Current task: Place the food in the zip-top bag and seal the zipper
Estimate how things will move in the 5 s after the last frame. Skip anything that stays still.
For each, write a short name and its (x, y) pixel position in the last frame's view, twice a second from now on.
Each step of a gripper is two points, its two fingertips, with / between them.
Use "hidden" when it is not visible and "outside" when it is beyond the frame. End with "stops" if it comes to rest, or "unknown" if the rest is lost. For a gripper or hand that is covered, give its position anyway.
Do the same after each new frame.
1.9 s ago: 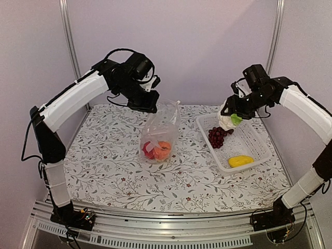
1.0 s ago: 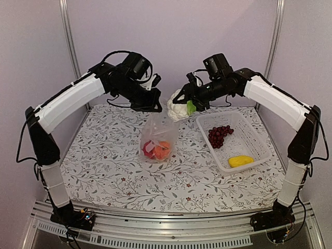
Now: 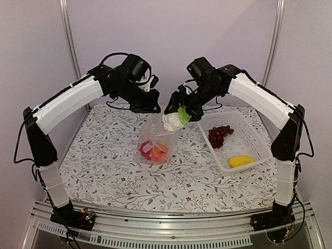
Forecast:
clear zip-top bag: (159, 133) (159, 135) (155, 136) (152, 136) (149, 135) (145, 133) (145, 132) (144, 133) (147, 132) (159, 125) (162, 128)
white cauliflower with green leaves: (175, 119) (173, 127) (169, 130) (165, 132) (161, 132) (155, 129) (155, 129) (152, 130) (155, 128) (159, 112) (163, 116)
red toy fruit: (147, 150) (146, 148) (143, 146) (141, 144) (140, 143) (138, 141) (138, 140) (138, 139) (141, 141) (155, 150) (156, 152)
orange toy fruit: (159, 153) (156, 155) (151, 155) (147, 153) (145, 152) (141, 150) (140, 148) (140, 149) (144, 148) (164, 136) (170, 142)
robot's left gripper: (159, 111)/(159, 111) (159, 117)/(159, 117) (155, 115)/(155, 115) (155, 116)/(155, 116) (155, 116)/(155, 116) (147, 112)/(147, 112) (148, 111)/(148, 111) (148, 111)/(148, 111) (141, 113)/(144, 111) (140, 110)/(147, 107) (143, 116)/(150, 114)
robot's right gripper: (165, 114)/(180, 122) (164, 112)/(184, 122) (184, 124)/(200, 130) (177, 131)/(189, 135) (172, 132)/(184, 137) (180, 135)/(191, 140) (165, 138)/(174, 143) (160, 135)/(165, 138) (165, 138)/(165, 138) (170, 112)/(170, 112) (173, 115)/(173, 115)

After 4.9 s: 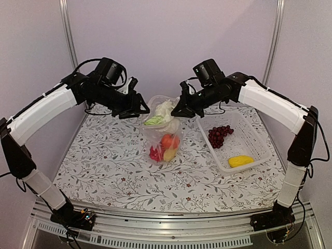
clear zip-top bag: (162, 128) (162, 129) (162, 130) (161, 132) (163, 131) (167, 128) (169, 129) (169, 130) (169, 129) (167, 130) (166, 129)
white cauliflower with green leaves: (162, 115) (165, 120) (165, 127) (165, 134) (166, 138) (168, 141) (168, 143) stops
red toy fruit: (157, 153) (156, 152) (153, 151) (150, 149) (151, 150) (155, 155) (156, 157) stops
orange toy fruit: (170, 142) (169, 141) (166, 142) (163, 142) (163, 144) (164, 146) (165, 147) hidden hidden hidden hidden
pale yellow toy food: (170, 154) (169, 153) (165, 153) (161, 153) (161, 154) (165, 155) (167, 156) stops
robot's left gripper: (140, 115)/(149, 112) (151, 112)/(151, 112) (156, 107)/(156, 107) (160, 109)/(160, 109) (161, 110)/(161, 110) (162, 105)/(162, 105) (163, 115)/(163, 115) (165, 103)/(165, 103) (156, 107)/(165, 106) (162, 105)/(162, 105) (158, 103)/(158, 103)
robot's right gripper: (173, 114)/(173, 114) (170, 114)/(178, 118) (172, 112)/(182, 117) (173, 124)/(183, 128) (181, 133)/(181, 133) (190, 116)/(190, 116) (186, 114)/(197, 119) (176, 106)/(187, 111) (180, 114)/(180, 114) (176, 113)/(180, 114) (206, 106)/(218, 111)

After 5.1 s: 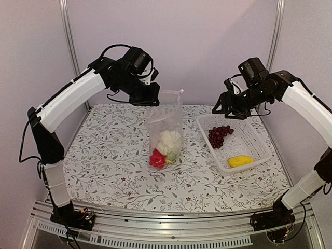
bunch of dark red grapes: (219, 136) (219, 136) (219, 136) (218, 137) (217, 137) (219, 133) (215, 112) (210, 88) (196, 72) (177, 73) (172, 87)
robot's right gripper: (212, 113)/(224, 117) (221, 140)/(232, 141) (212, 139)/(221, 140) (209, 141)/(217, 144) (209, 147)/(214, 148) (218, 139)/(218, 139) (229, 111)/(229, 111) (220, 74)/(221, 74) (198, 57)/(198, 57) (175, 59)/(175, 59) (171, 78)/(171, 78)

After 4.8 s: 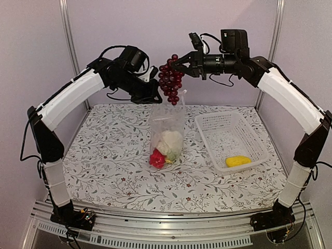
bunch of dark red grapes: (171, 79) (175, 97) (169, 127) (165, 135) stops
yellow corn cob: (238, 161) (238, 161) (238, 161) (238, 161) (238, 161) (238, 161) (238, 161) (243, 159) (246, 157) (240, 148) (227, 114)
robot's right gripper: (171, 67)/(171, 67) (175, 88)/(175, 88) (167, 98)/(171, 100) (167, 94)/(176, 97) (201, 94)/(210, 98) (226, 146)/(237, 145) (230, 163)/(246, 159) (233, 159)/(249, 153) (239, 158)/(254, 153) (236, 156)/(247, 154) (224, 116)/(233, 118)

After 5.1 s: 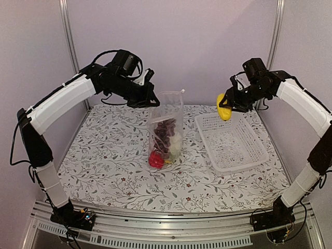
clear zip-top bag: (166, 129) (168, 129) (168, 129) (169, 130) (170, 130) (168, 130) (168, 130) (168, 130) (166, 131) (163, 136) (160, 144)
white cauliflower with green leaves: (170, 145) (170, 145) (171, 145) (171, 146) (170, 146) (170, 146) (170, 146) (170, 146) (170, 147) (168, 153) (167, 161)
bunch of dark red grapes: (164, 136) (164, 136) (164, 136) (163, 138) (163, 138) (162, 138) (162, 138) (162, 137) (161, 137) (159, 140) (158, 145)
yellow corn cob: (224, 107) (200, 84) (176, 85) (177, 133) (173, 142) (172, 140) (172, 140) (172, 140) (169, 140) (164, 148) (159, 158)
red toy fruit: (156, 159) (156, 159) (156, 159) (156, 159) (156, 159) (156, 159) (156, 159) (156, 159) (156, 160) (153, 166) (150, 175)
pale yellow toy food: (168, 158) (168, 158) (168, 158) (168, 158) (168, 158) (168, 158) (168, 158) (168, 158) (169, 158) (172, 163) (174, 170)
robot's left gripper: (158, 104)/(159, 104) (160, 104)/(161, 104) (161, 104)/(162, 104) (161, 104)/(162, 104) (162, 104)/(163, 104) (157, 92)/(165, 92) (176, 93)/(186, 94) (180, 112)/(188, 113) (185, 111)/(185, 111) (179, 121)/(179, 121) (173, 128)/(173, 128)
robot's right gripper: (220, 106)/(229, 109) (197, 82)/(204, 87) (173, 84)/(180, 89) (167, 89)/(178, 94) (184, 85)/(195, 89) (194, 90)/(205, 95) (198, 94)/(209, 98) (204, 101)/(215, 105) (206, 106)/(216, 108) (206, 114)/(214, 112) (192, 121)/(197, 117)

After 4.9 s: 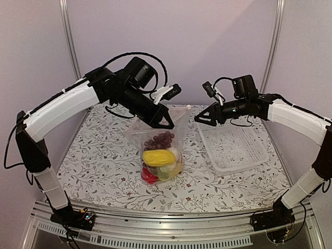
clear zip-top bag: (160, 144) (159, 144) (159, 144) (162, 141) (172, 141) (176, 145) stops
white cauliflower with green leaves: (167, 161) (167, 161) (167, 161) (168, 161) (176, 162) (179, 164) stops
bunch of dark red grapes: (158, 145) (158, 146) (158, 146) (163, 144) (176, 144) (181, 145) stops
yellow corn cob: (159, 158) (158, 158) (158, 158) (158, 156) (164, 154) (166, 155) stops
red toy fruit: (150, 175) (150, 175) (150, 175) (152, 172) (159, 167) (163, 168) stops
orange toy fruit: (174, 157) (174, 157) (174, 157) (179, 158) (191, 163) (195, 167) stops
pale yellow toy food: (174, 170) (174, 170) (174, 170) (176, 171) (182, 173) (185, 176) stops
robot's left gripper: (173, 128)/(173, 128) (171, 129)/(171, 129) (169, 129)/(169, 129) (165, 107)/(171, 110) (181, 93)/(194, 107) (197, 110)/(202, 120) (198, 118)/(199, 121) (198, 119)/(199, 121) (197, 116)/(198, 119) (197, 113)/(201, 121) (203, 113)/(206, 120)
robot's right gripper: (195, 120)/(200, 116) (185, 119)/(187, 115) (185, 116)/(185, 115) (191, 111)/(191, 111) (200, 123)/(200, 123) (205, 126)/(205, 126) (204, 128)/(206, 125) (201, 127)/(204, 122) (200, 124)/(202, 120) (203, 124)/(204, 122) (204, 124)/(204, 123)

